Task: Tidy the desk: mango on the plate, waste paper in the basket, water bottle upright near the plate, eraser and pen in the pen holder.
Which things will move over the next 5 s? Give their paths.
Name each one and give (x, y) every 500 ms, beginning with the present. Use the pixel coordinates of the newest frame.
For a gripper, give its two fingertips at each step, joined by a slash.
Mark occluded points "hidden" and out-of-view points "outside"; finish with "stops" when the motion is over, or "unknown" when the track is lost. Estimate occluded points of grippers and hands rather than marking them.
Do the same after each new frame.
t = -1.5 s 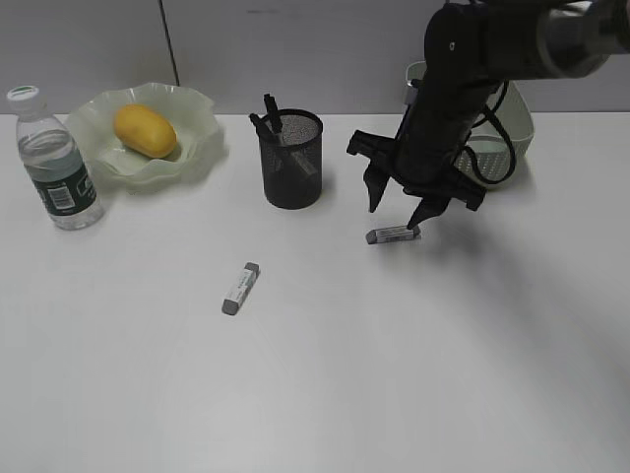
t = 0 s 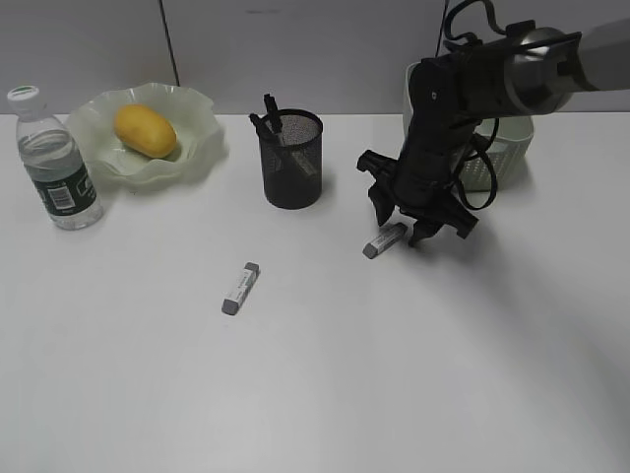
grey and white eraser: (385, 240) (384, 220) (383, 200) (342, 89) (279, 51) (289, 104) (292, 133) (294, 143) stops
robot's right gripper: (384, 221)/(412, 240) (390, 228)/(405, 236) (384, 202)/(398, 206) (342, 66)/(356, 68) (274, 21)/(289, 22) (279, 88)/(292, 88) (273, 97)/(302, 94) (305, 87)/(340, 80) (371, 51)/(413, 40) (611, 169)/outside outside

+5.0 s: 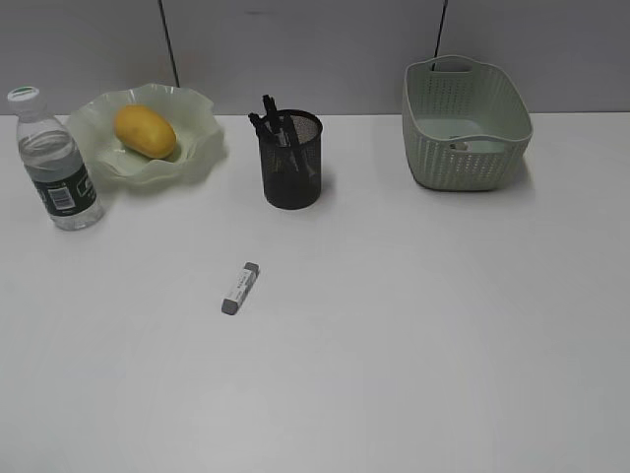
grey and white eraser: (240, 288) (240, 288) (240, 288) (240, 288) (240, 288) (240, 288) (240, 288) (240, 288) (240, 288) (238, 289) (252, 240)
robot's left gripper: outside outside outside outside/(11, 159) (165, 209)/(214, 213) (204, 256)/(249, 267) (218, 265)/(257, 276) (223, 254)/(260, 266) (226, 274)/(256, 284) (233, 281)/(253, 288) (236, 270)/(249, 274)

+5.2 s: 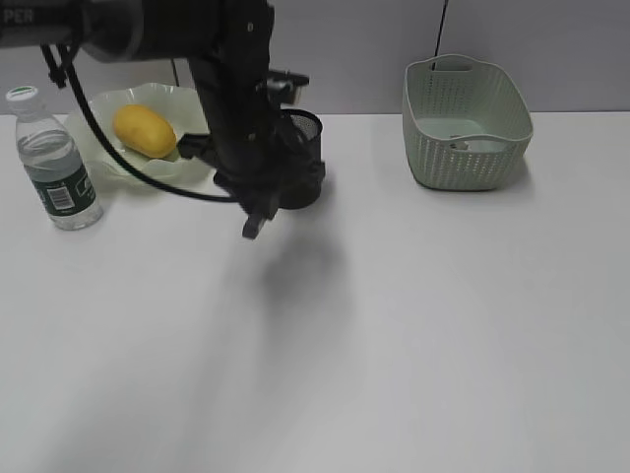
grey and white eraser: (259, 215) (271, 177) (283, 139) (299, 128) (305, 129) stops
robot's left gripper: (257, 208)/(270, 212) (284, 61)/(297, 62) (289, 88)/(302, 89) (277, 98)/(308, 100) (228, 45)/(266, 48) (179, 6)/(234, 13) (7, 92)/(69, 107) outside outside stops

